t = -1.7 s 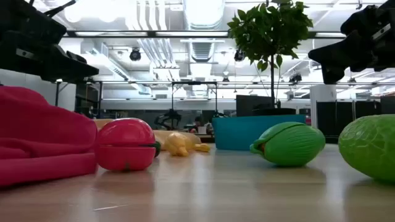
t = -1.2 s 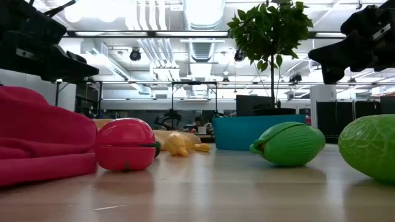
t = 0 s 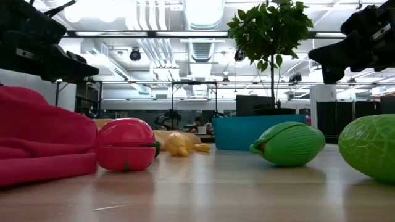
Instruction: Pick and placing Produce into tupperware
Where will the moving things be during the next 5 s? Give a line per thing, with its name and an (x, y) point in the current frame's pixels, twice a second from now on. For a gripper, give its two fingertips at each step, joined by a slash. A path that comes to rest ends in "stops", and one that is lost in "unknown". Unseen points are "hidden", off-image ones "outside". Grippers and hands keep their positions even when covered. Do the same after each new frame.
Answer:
robot's left gripper: (96, 79)/(96, 79) (96, 79)/(96, 79) (96, 79)/(96, 79) (96, 79)/(96, 79) (96, 79)/(96, 79) (96, 78)/(96, 78) (96, 78)/(96, 78) (104, 32)/(104, 32) (120, 7)/(118, 6) (141, 23)/(137, 20) (142, 27)/(138, 23)
robot's right gripper: (309, 56)/(309, 56) (309, 56)/(309, 56) (309, 56)/(309, 56) (309, 56)/(309, 56) (309, 56)/(309, 56) (309, 56)/(309, 56) (309, 56)/(309, 56) (314, 10)/(314, 10) outside (312, 5)/(303, 25) outside/(343, 12)

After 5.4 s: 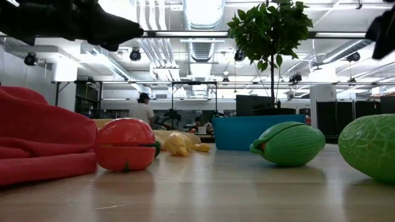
small red toy fruit: hidden hidden hidden hidden hidden hidden hidden (335, 113) (308, 77) (292, 80) (288, 104)
robot's left gripper: (143, 30)/(139, 26) (143, 31)/(140, 27) (144, 33)/(140, 30) (144, 36)/(141, 32) (145, 37)/(141, 34) stops
robot's right gripper: (393, 41)/(378, 59) outside/(384, 110) (391, 136)/(374, 129) (378, 151)/(364, 139) (386, 159)/(371, 146) (386, 161)/(372, 148) (381, 156)/(378, 153) (315, 101)/(315, 100) (293, 64)/(295, 64) (287, 80)/(288, 81) (287, 110)/(288, 109)

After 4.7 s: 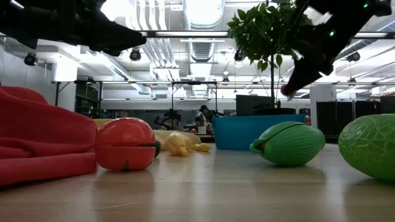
small red toy fruit: (288, 91) (288, 113) hidden hidden hidden hidden hidden hidden hidden hidden hidden
robot's left gripper: (145, 39)/(142, 36) (145, 40)/(142, 36) (145, 40)/(142, 36) (145, 40)/(142, 36) (145, 40)/(142, 37) (145, 40)/(142, 37) (146, 33)/(143, 30) (147, 27)/(143, 23) stops
robot's right gripper: (286, 93)/(287, 93) (288, 115)/(288, 114) (286, 116)/(288, 114) (285, 109)/(288, 108) (329, 52)/(329, 63) outside outside outside outside outside outside

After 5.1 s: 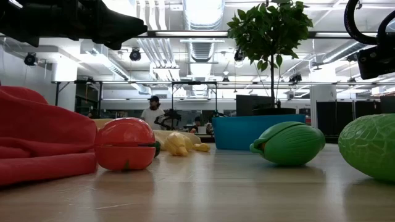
robot's right gripper: outside outside (299, 97)/(301, 97) (277, 92)/(279, 91) (283, 114)/(285, 113) (286, 124)/(288, 123) (286, 125)/(289, 121) (292, 102)/(295, 102) outside outside outside

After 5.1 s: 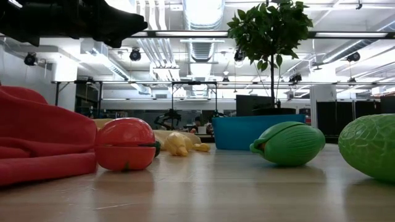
small orange-brown toy fruit: hidden hidden hidden hidden hidden (311, 62) (301, 72) hidden hidden hidden hidden
robot's right gripper: outside outside outside outside outside (333, 83)/(334, 83) (299, 71)/(300, 71) (291, 97)/(292, 98) (289, 109)/(290, 109) (290, 110)/(292, 110) (271, 94)/(273, 96)

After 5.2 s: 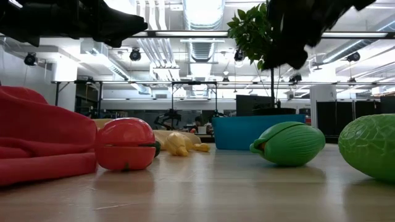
green toy corn in husk: (289, 144) (289, 144) (290, 144) (293, 143) (296, 143) (299, 144) (291, 132) (267, 89) (252, 66) (258, 78) (271, 109)
robot's right gripper: (265, 64)/(264, 69) outside (295, 65)/(267, 72) (305, 102)/(272, 107) (313, 142)/(276, 136) (321, 158)/(286, 148) (317, 156)/(290, 149) (277, 101)/(261, 97) (243, 53)/(247, 56) (257, 84)/(262, 83) (269, 116)/(275, 113)

